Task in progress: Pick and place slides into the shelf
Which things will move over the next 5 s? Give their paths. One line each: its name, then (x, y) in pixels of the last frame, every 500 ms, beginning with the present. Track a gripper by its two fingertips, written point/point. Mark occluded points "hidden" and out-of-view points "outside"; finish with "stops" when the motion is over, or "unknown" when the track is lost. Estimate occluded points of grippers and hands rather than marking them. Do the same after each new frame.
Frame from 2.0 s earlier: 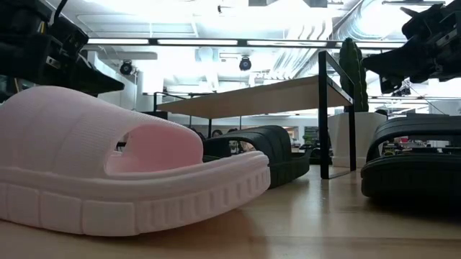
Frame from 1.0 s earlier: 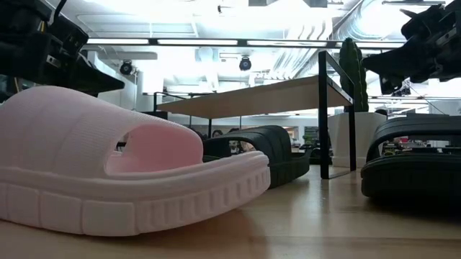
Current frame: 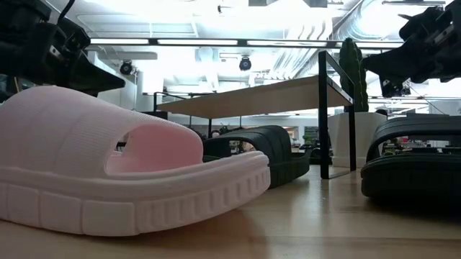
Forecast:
robot's left gripper: (124, 75)/(124, 75) (125, 65)/(125, 65) (125, 51)/(125, 51) (121, 24)/(121, 24) outside outside outside outside outside outside outside
robot's right gripper: (360, 66)/(360, 66) (360, 64)/(360, 64) (361, 56)/(361, 56) (368, 24)/(368, 24) outside outside outside outside outside outside outside

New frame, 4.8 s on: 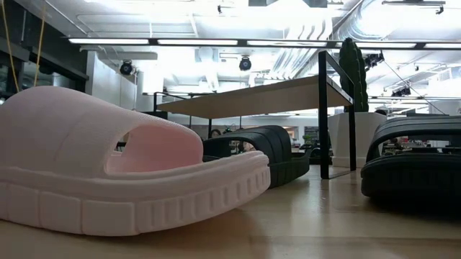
robot's right gripper: outside outside outside outside outside outside outside outside outside outside (399, 16)/(399, 16)

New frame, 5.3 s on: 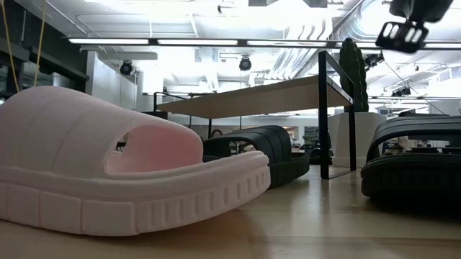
robot's right gripper: (417, 21)/(417, 21) (441, 45)/(441, 45) (444, 34)/(426, 61) outside/(439, 104) (454, 73)/(431, 104) (450, 98)/(426, 131) (455, 102)/(430, 135) outside/(449, 163) outside/(460, 178) outside outside

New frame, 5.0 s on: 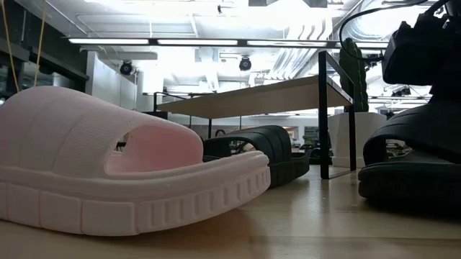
black slide sandal: (417, 158) (416, 120) (401, 74) (386, 28) (362, 3) (331, 10) (312, 18) (304, 30) (296, 42) (293, 51) (296, 56)
robot's right gripper: outside outside (459, 44)/(459, 44) outside outside outside outside (296, 15)/(296, 15) (289, 29)/(289, 29) (298, 52)/(298, 52) (297, 54)/(297, 54)

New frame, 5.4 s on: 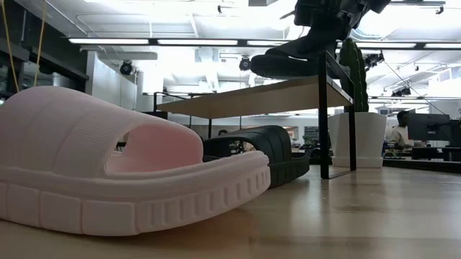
black slide sandal: (298, 60) (298, 62) (292, 66) stops
robot's right gripper: (298, 54)/(298, 54) (299, 56)/(299, 56) (293, 63)/(293, 63) (293, 62)/(293, 67) (295, 61)/(294, 70) (297, 57)/(295, 75) (300, 52)/(298, 70) (297, 53)/(297, 66) (295, 30)/(295, 45) (300, 11)/(297, 32) outside/(297, 2)

